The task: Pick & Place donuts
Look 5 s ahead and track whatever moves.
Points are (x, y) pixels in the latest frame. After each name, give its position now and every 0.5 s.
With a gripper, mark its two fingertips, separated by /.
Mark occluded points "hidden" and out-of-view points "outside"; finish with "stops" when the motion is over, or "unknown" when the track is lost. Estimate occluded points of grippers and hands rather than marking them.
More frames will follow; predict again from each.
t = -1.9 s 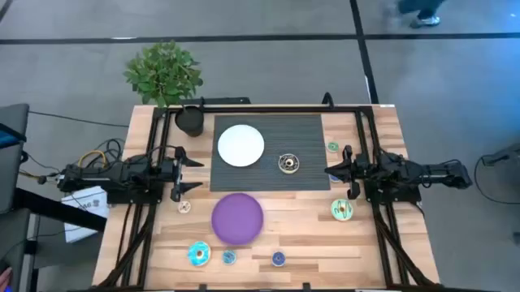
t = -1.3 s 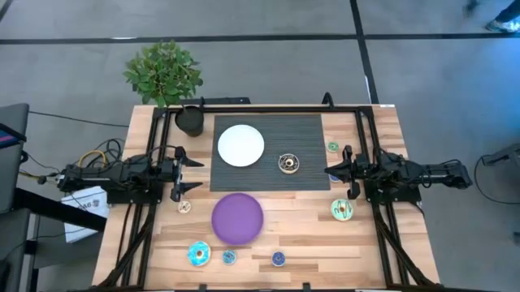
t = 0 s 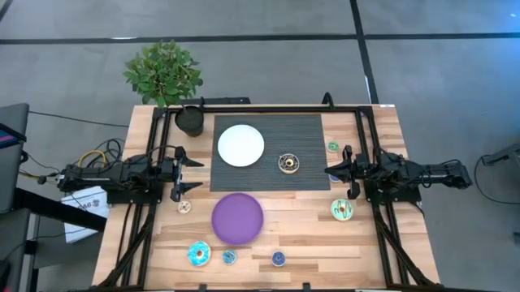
robot's left gripper: (205, 167)/(203, 183) (205, 168)/(203, 182) (205, 166)/(203, 179) (205, 166)/(203, 179) (205, 166)/(203, 179) (201, 164)/(202, 177) (200, 167)/(205, 179) (195, 179)/(205, 187) (187, 190)/(199, 197) (180, 197)/(192, 204) (177, 201)/(190, 207)

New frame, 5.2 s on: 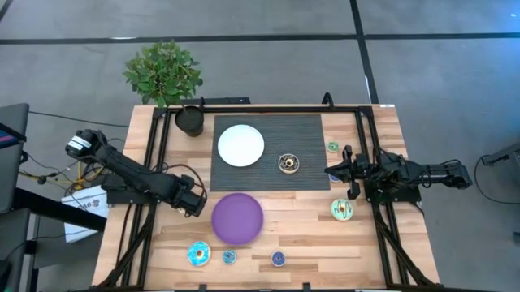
small white donut: (184, 207) (184, 207) (184, 207) (184, 207) (184, 207) (184, 207) (191, 199) (209, 176) (227, 153) (239, 140) (240, 142)
robot's left gripper: (176, 201)/(189, 207) (176, 202)/(189, 209) (178, 204)/(191, 209) (175, 205)/(187, 210) (177, 205)/(187, 210) (176, 206)/(186, 211) (184, 205)/(194, 210) (208, 185)/(216, 191) (230, 145)/(237, 152) (237, 142)/(242, 150) (238, 141)/(243, 148)

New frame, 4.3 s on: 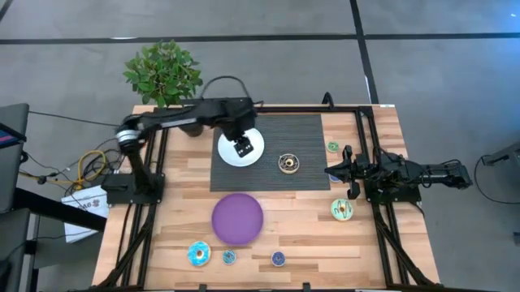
robot's left gripper: (240, 138)/(245, 146) (235, 143)/(240, 151) (239, 141)/(244, 148) (238, 140)/(244, 147) (238, 140)/(243, 148) (236, 138)/(244, 148) (237, 138)/(243, 148) (238, 132)/(246, 142) (251, 133)/(260, 143) (261, 154)/(266, 169) (240, 166)/(244, 178)
robot's right gripper: (324, 170)/(324, 170) (324, 170)/(324, 170) (324, 170)/(324, 170) (324, 170)/(324, 170) (324, 170)/(324, 170) (324, 170)/(324, 170) (324, 170)/(324, 170) (324, 170)/(324, 170) (324, 169)/(324, 169) (325, 167)/(325, 167) (337, 154)/(337, 154)

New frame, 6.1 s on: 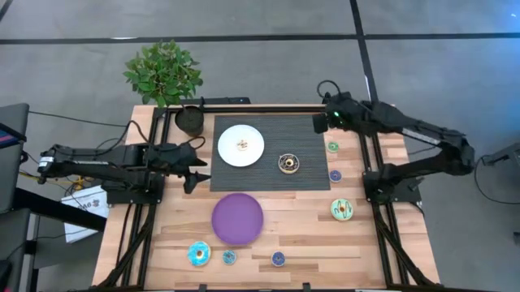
robot's right gripper: (329, 115)/(329, 115) (330, 135)/(338, 133) (326, 144)/(343, 140) (326, 147)/(340, 145) (329, 150)/(342, 149) (327, 148)/(341, 148) (328, 148)/(338, 148) (329, 149)/(338, 148) (315, 129)/(324, 128) (263, 109)/(270, 106) (248, 147)/(253, 142)

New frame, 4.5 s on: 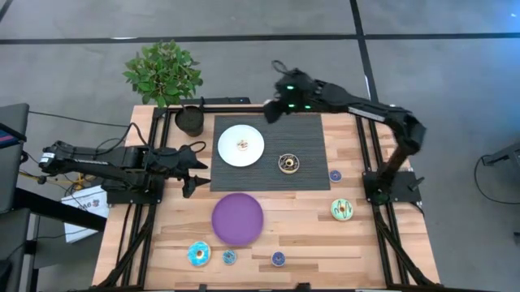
robot's right gripper: (263, 109)/(270, 106) (248, 147)/(253, 142) stops

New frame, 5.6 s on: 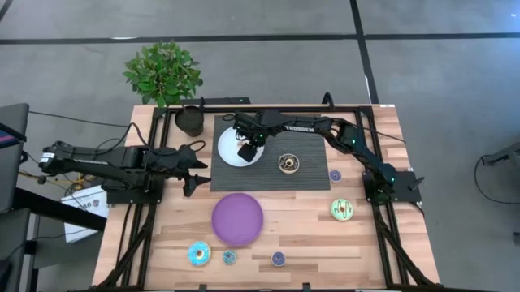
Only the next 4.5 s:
robot's left gripper: (208, 167)/(212, 179) (208, 167)/(211, 179) (208, 166)/(212, 178) (208, 166)/(212, 178) (217, 167)/(221, 180) (219, 187)/(223, 203) (205, 212)/(209, 228) (205, 219)/(208, 235) (204, 233)/(205, 250) (201, 237)/(201, 253)
robot's right gripper: (249, 151)/(255, 143) (248, 152)/(256, 142) (249, 147)/(258, 135) (264, 156)/(271, 147) (300, 177)/(301, 176) (312, 180)/(312, 179) stops

